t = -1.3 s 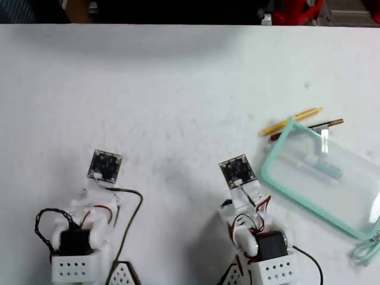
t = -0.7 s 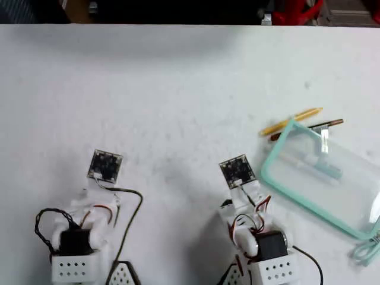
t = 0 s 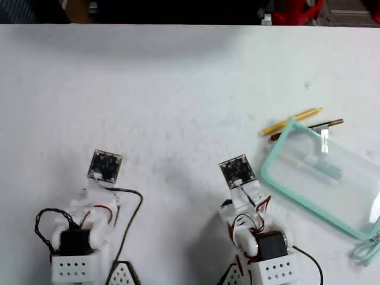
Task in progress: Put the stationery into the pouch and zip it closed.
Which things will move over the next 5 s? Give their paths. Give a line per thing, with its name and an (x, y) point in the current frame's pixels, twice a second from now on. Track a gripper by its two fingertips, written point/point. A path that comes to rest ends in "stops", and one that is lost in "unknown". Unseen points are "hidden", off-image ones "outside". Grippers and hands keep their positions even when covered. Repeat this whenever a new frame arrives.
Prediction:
left gripper: (105, 195)/(109, 196) (105, 195)/(109, 196) (105, 195)/(109, 196) (105, 195)/(109, 196) (105, 195)/(109, 196) (105, 195)/(109, 196) (105, 195)/(109, 196) (107, 195)/(111, 196) (109, 193)/(113, 194) (124, 168)/(129, 170) (126, 140)/(130, 143)
right gripper: (231, 199)/(236, 197) (233, 194)/(238, 192) (235, 189)/(240, 187) (237, 183)/(242, 182) (263, 160)/(268, 160) (281, 148)/(286, 148) (284, 151)/(290, 151) (284, 151)/(289, 152) stops

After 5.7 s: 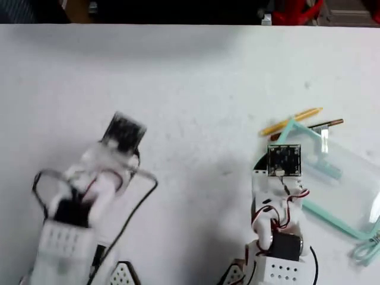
translucent pouch with mint trim: (330, 178) (330, 178) (330, 178) (330, 178) (329, 178) (328, 178) (319, 180) (319, 179) (287, 145) (207, 119) (187, 151)
left gripper: (125, 147)/(135, 151) (116, 155)/(128, 160) (106, 152)/(148, 153) (107, 153)/(146, 154) (110, 154)/(146, 156) (111, 156)/(146, 157) (111, 156)/(146, 158) (111, 156)/(146, 158) (116, 155)/(159, 169) (121, 139)/(172, 162) (105, 123)/(148, 149)
right gripper: (270, 151)/(275, 151) (267, 153)/(273, 153) (270, 154)/(282, 154) (297, 163)/(350, 162) outside outside outside outside (347, 102)/(354, 100) (227, 75)/(233, 72) (187, 115)/(192, 112)

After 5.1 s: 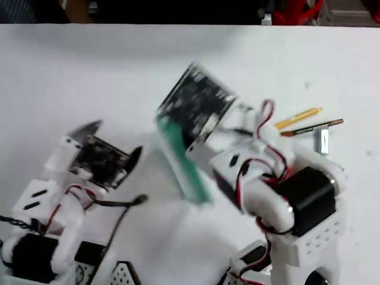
translucent pouch with mint trim: (183, 157) (176, 169) (170, 182) (165, 192) (165, 197) (174, 209) (179, 216) (175, 217) (172, 218) (170, 215) (166, 212)
left gripper: (102, 120)/(143, 146) (120, 138)/(154, 173) (138, 155)/(164, 201) (153, 173)/(172, 223) (158, 194)/(169, 224) (157, 206)/(166, 237) (156, 203)/(164, 239) (161, 206)/(168, 243) (168, 216)/(177, 258) (169, 211)/(177, 251) (170, 205)/(177, 230)
right gripper: (179, 123)/(184, 119) (179, 145)/(184, 139) (179, 166)/(184, 158) (181, 181)/(186, 172) (191, 170)/(197, 162) (191, 187)/(195, 179) (184, 210)/(188, 201) (177, 219)/(180, 209) (175, 213)/(178, 204) (181, 196)/(185, 187) (185, 172)/(190, 163)

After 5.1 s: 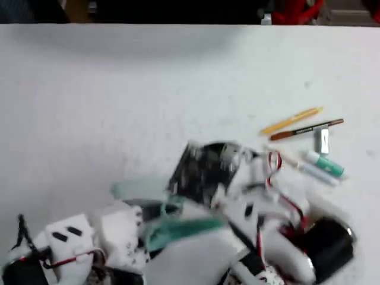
translucent pouch with mint trim: (165, 211) (163, 144) (163, 149) (164, 151) (164, 149) stops
left gripper: (170, 204)/(178, 226) (148, 140)/(164, 148) (147, 139)/(167, 145) stops
right gripper: (185, 167)/(191, 159) (187, 128)/(194, 122) (184, 110)/(190, 104) (198, 88)/(204, 83) (226, 72)/(232, 67) (240, 87)/(249, 80) (263, 130)/(280, 117) (291, 159)/(318, 140) (307, 168)/(334, 147) (311, 169)/(331, 149) (313, 170)/(328, 151)

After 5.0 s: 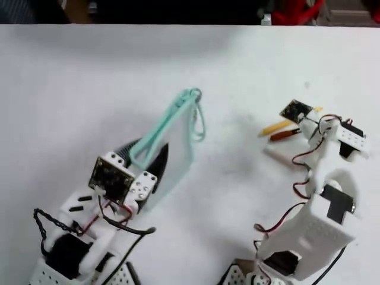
green and white glue stick: hidden hidden hidden (162, 106) (163, 112) (163, 119) hidden hidden hidden hidden hidden
left gripper: (147, 137)/(169, 142) (153, 147)/(179, 159) (150, 149)/(177, 162) (148, 152)/(176, 166) (147, 153)/(176, 166) (147, 152)/(176, 165) (147, 150)/(175, 159) (144, 144)/(169, 155) stops
right gripper: (313, 170)/(328, 151) (317, 169)/(325, 157) (237, 135)/(253, 124) (157, 102)/(181, 91) (144, 102)/(168, 93) (154, 110)/(180, 99) (202, 122)/(240, 95) (289, 141)/(322, 118) (287, 166)/(307, 147) (286, 167)/(300, 154) (289, 166)/(295, 160)

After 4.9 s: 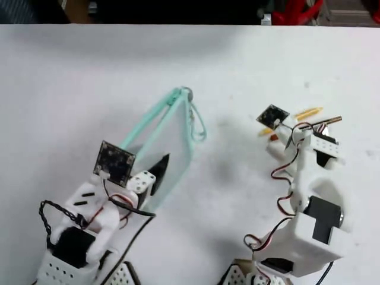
white pen: (299, 170) (299, 170) (299, 170) (298, 124) (216, 91) (162, 95) (149, 114) hidden hidden hidden hidden
right gripper: (289, 166)/(295, 160) (289, 166)/(294, 160) (290, 166)/(296, 160) (290, 119)/(298, 114) (204, 82)/(220, 76) (149, 85)/(168, 77) (137, 105)/(155, 93) (187, 95)/(219, 78) (268, 115)/(292, 102) (290, 127)/(304, 115) (295, 133)/(302, 122)

